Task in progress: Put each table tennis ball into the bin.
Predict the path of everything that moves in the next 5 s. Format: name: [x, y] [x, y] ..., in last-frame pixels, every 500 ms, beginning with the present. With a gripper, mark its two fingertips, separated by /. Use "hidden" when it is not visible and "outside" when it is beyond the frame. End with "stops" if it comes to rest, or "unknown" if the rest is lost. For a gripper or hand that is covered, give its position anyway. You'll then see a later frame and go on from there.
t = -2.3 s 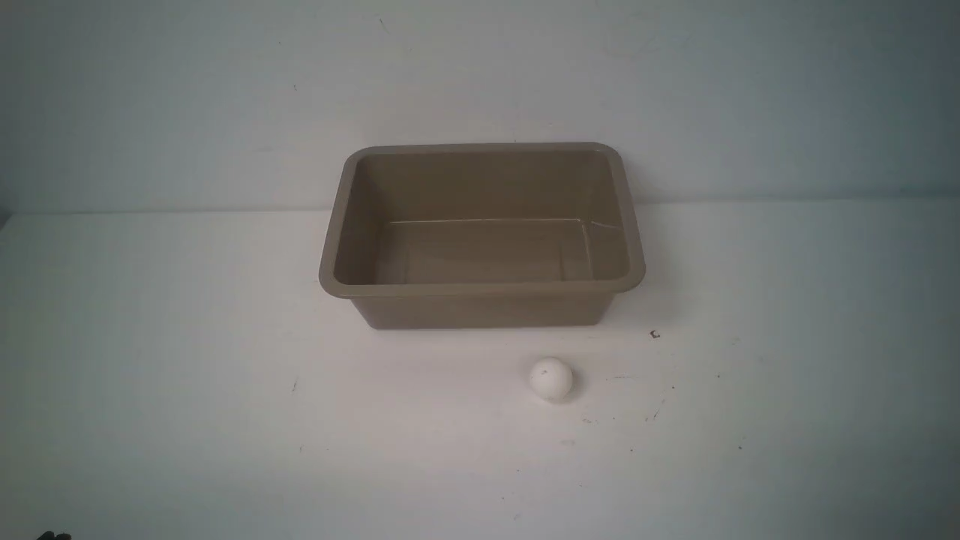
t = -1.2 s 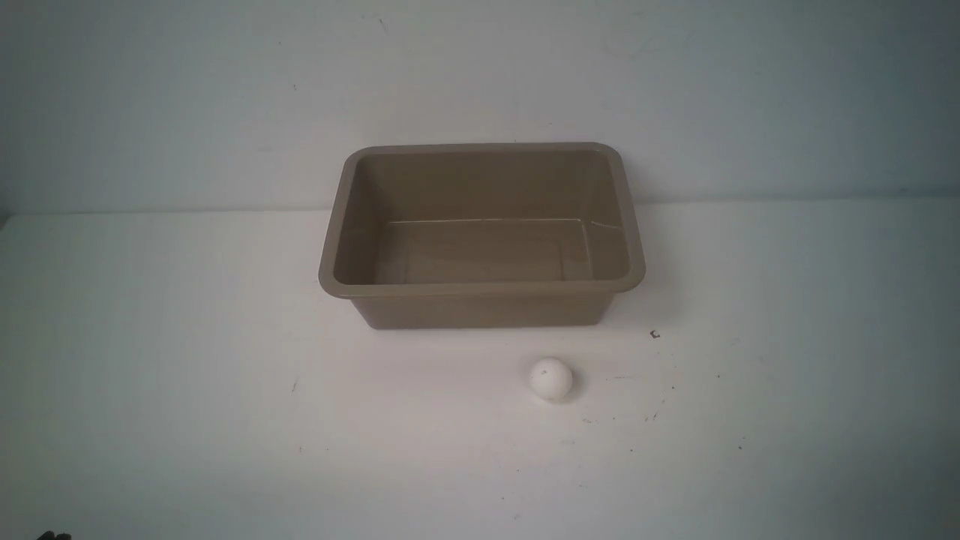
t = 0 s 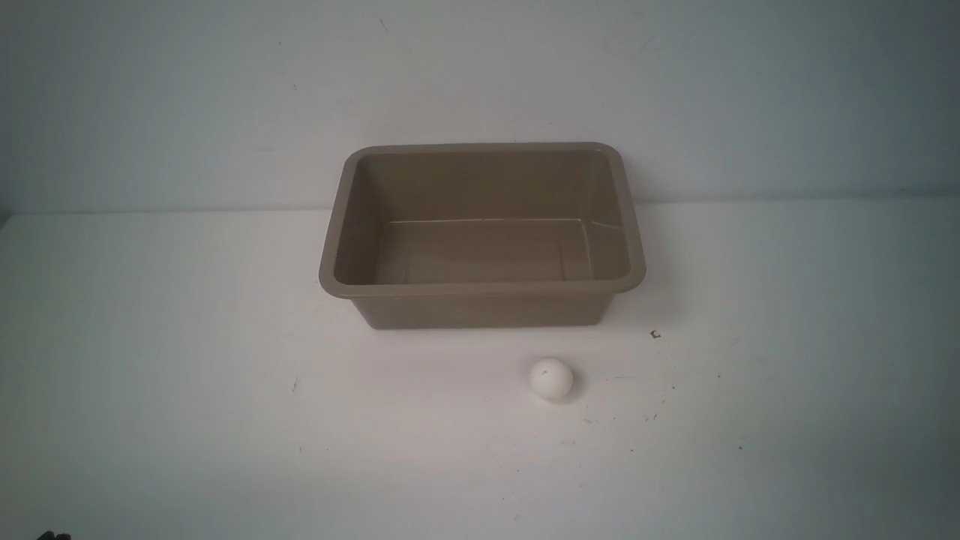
white table tennis ball: [550, 380] [550, 380] [550, 380] [550, 380] [550, 380] [550, 380] [550, 376] hidden hidden [534, 270] [527, 257]
robot's right gripper: outside [897, 309]/[897, 309] [595, 372]/[596, 372] [518, 329]/[545, 311] [511, 360]/[559, 332] [532, 377]/[578, 351] [531, 390]/[576, 366] [501, 410]/[533, 386] [502, 149]/[539, 131] [510, 252]/[551, 231] [514, 23]/[517, 20]

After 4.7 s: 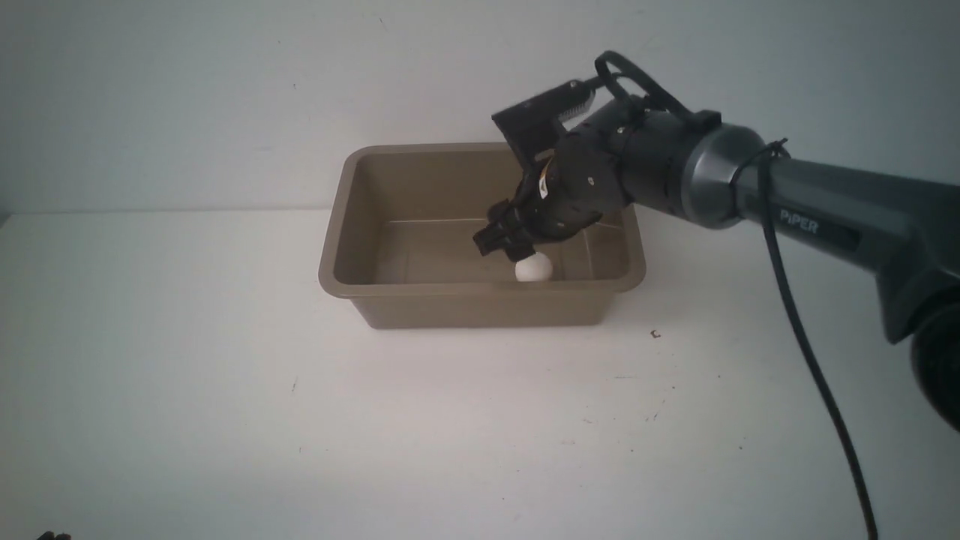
white table tennis ball: [534, 270] [522, 248] [508, 235] [500, 241] [491, 247] stops
robot's right gripper: [507, 239]/[548, 219] [630, 54]/[631, 54] [893, 275]/[894, 274] [859, 323]/[860, 323] [934, 378]/[935, 378] [923, 493]/[923, 493] [918, 489]/[919, 489] outside outside outside outside

